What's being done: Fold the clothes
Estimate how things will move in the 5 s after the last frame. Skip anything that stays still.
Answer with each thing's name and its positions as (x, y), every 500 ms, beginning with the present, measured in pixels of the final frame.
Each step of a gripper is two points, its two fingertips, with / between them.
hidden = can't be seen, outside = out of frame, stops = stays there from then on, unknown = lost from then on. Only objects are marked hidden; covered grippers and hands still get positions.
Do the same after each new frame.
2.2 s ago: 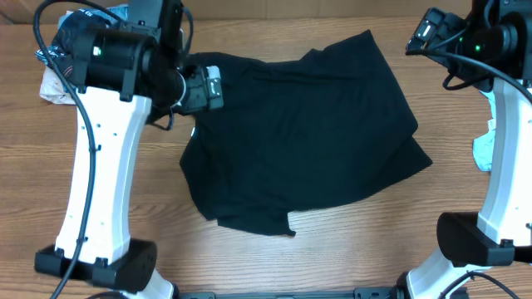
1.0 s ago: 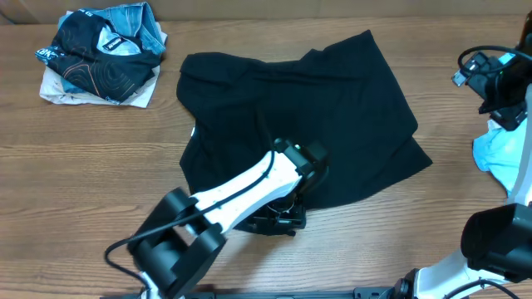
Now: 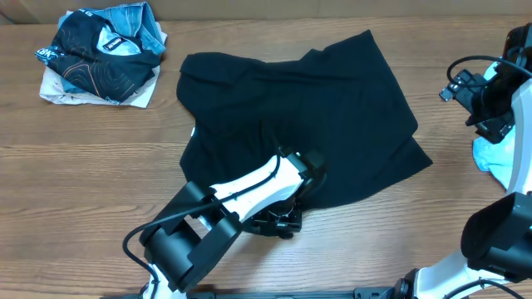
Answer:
robot's left gripper: (259, 228)/(284, 230) (269, 231)/(269, 231) (263, 228)/(263, 228) (261, 227)/(261, 227) (260, 228)/(260, 228) (260, 228)/(260, 228) (260, 228)/(260, 228) (257, 231)/(257, 231) (247, 239)/(247, 239) (248, 224)/(248, 224) (255, 187)/(256, 187)
robot's right gripper: (442, 103)/(477, 132) (441, 123)/(458, 138) (415, 150)/(430, 165) (406, 161)/(421, 178) (411, 163)/(425, 179) (413, 162)/(426, 177) (412, 166)/(425, 181) (420, 176)/(420, 176) (423, 188)/(423, 188) (437, 173)/(437, 173) (436, 144)/(436, 144)

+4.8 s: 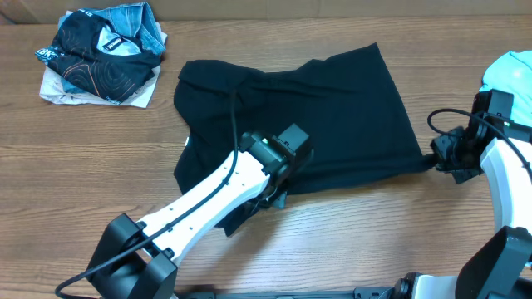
black t-shirt: (290, 130) (288, 125) (288, 122) (288, 122) (288, 122) (288, 122) (288, 122) (286, 122) (274, 124) (260, 127) (257, 127)
robot's left gripper: (256, 198)/(256, 198) (250, 173)/(251, 173) (226, 149)/(231, 149) (221, 146)/(240, 146) (198, 142)/(242, 142) (203, 172)/(222, 168) (202, 165)/(211, 163) (205, 175)/(213, 173) (181, 174)/(191, 170) (164, 169)/(178, 165) (161, 162)/(170, 159)
robot's right gripper: (439, 161)/(439, 161) (413, 126)/(413, 127) (411, 125)/(411, 125) (398, 107)/(422, 134) (413, 97)/(444, 120) (414, 127)/(416, 128) (412, 123)/(412, 123) (406, 133)/(406, 133) (403, 143)/(403, 143) (401, 153)/(401, 153) (373, 141)/(373, 141)

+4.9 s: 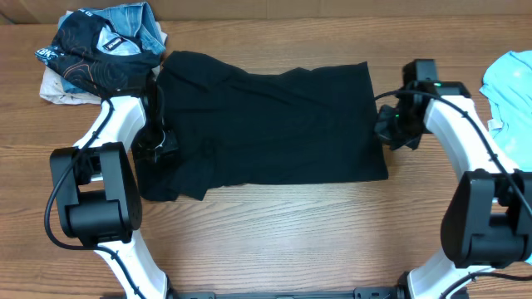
black t-shirt: (257, 127) (257, 127) (259, 128) (268, 130) (274, 133) stops
robot's left gripper: (161, 162)/(170, 159) (160, 166)/(170, 163) (159, 171)/(171, 167) (158, 174)/(171, 169) (137, 184)/(149, 177) (125, 151)/(148, 140) (178, 138)/(219, 137) (205, 150)/(245, 154) (207, 168)/(242, 170) (204, 171)/(219, 172) (204, 167)/(206, 167)
robot's right gripper: (379, 140)/(379, 140) (367, 151)/(368, 151) (377, 160)/(377, 160) (386, 164)/(386, 164) (392, 172)/(393, 172) (381, 137)/(408, 153) (364, 111)/(397, 130) stops

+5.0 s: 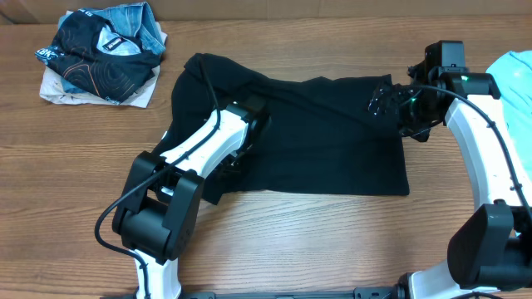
robot's left gripper: (204, 167)/(206, 167) (209, 159)/(240, 163) (216, 165)/(242, 170) (211, 170)/(224, 172) (215, 167)/(215, 167) (215, 132)/(216, 133) (172, 125)/(186, 127) (186, 122)/(224, 134) (209, 146)/(241, 165) (210, 151)/(236, 165) (210, 153)/(219, 157)

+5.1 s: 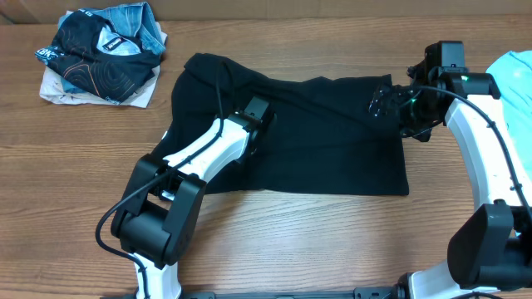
robot's left gripper: (212, 153)/(216, 155) (185, 138)/(185, 138) (151, 128)/(181, 134) (207, 114)/(246, 113) (231, 85)/(263, 70) (242, 93)/(269, 75) (227, 95)/(249, 73) (222, 91)/(239, 72) (222, 90)/(237, 72) (225, 90)/(234, 79) (230, 86)/(230, 85)
robot's right gripper: (364, 111)/(398, 128) (366, 113)/(400, 130) (366, 113)/(400, 130) (365, 95)/(398, 111) (364, 63)/(395, 78) (366, 59)/(397, 72) (370, 68)/(402, 80) (369, 70)/(401, 82) (369, 69)/(401, 80) (370, 64)/(402, 75) (370, 58)/(402, 69)

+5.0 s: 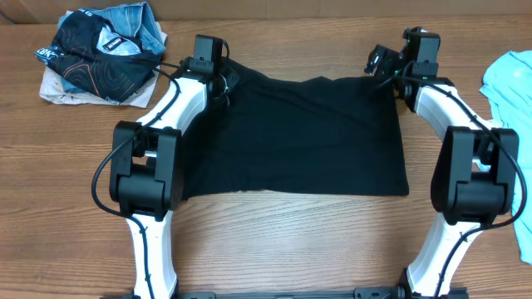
black t-shirt: (276, 134) (276, 134) (276, 134) (276, 134) (276, 133) (277, 134) (278, 139) (280, 144) (290, 140) stops
robot's left gripper: (230, 86)/(230, 85) (230, 87)/(230, 87) (229, 89)/(229, 89) (229, 89)/(229, 89) (233, 83)/(233, 83) (221, 83)/(221, 83) (211, 101)/(212, 101) (199, 120)/(199, 120) (184, 125)/(188, 123) (189, 116)/(213, 104) (212, 103)/(236, 91)
robot's right gripper: (370, 58)/(402, 69) (370, 65)/(398, 76) (373, 75)/(395, 83) (385, 81)/(387, 82) (389, 81)/(389, 82) (391, 82)/(391, 83) (393, 85)/(393, 85) (399, 94)/(399, 94) (427, 78)/(427, 78) (425, 85)/(425, 85) (424, 85)/(424, 85)

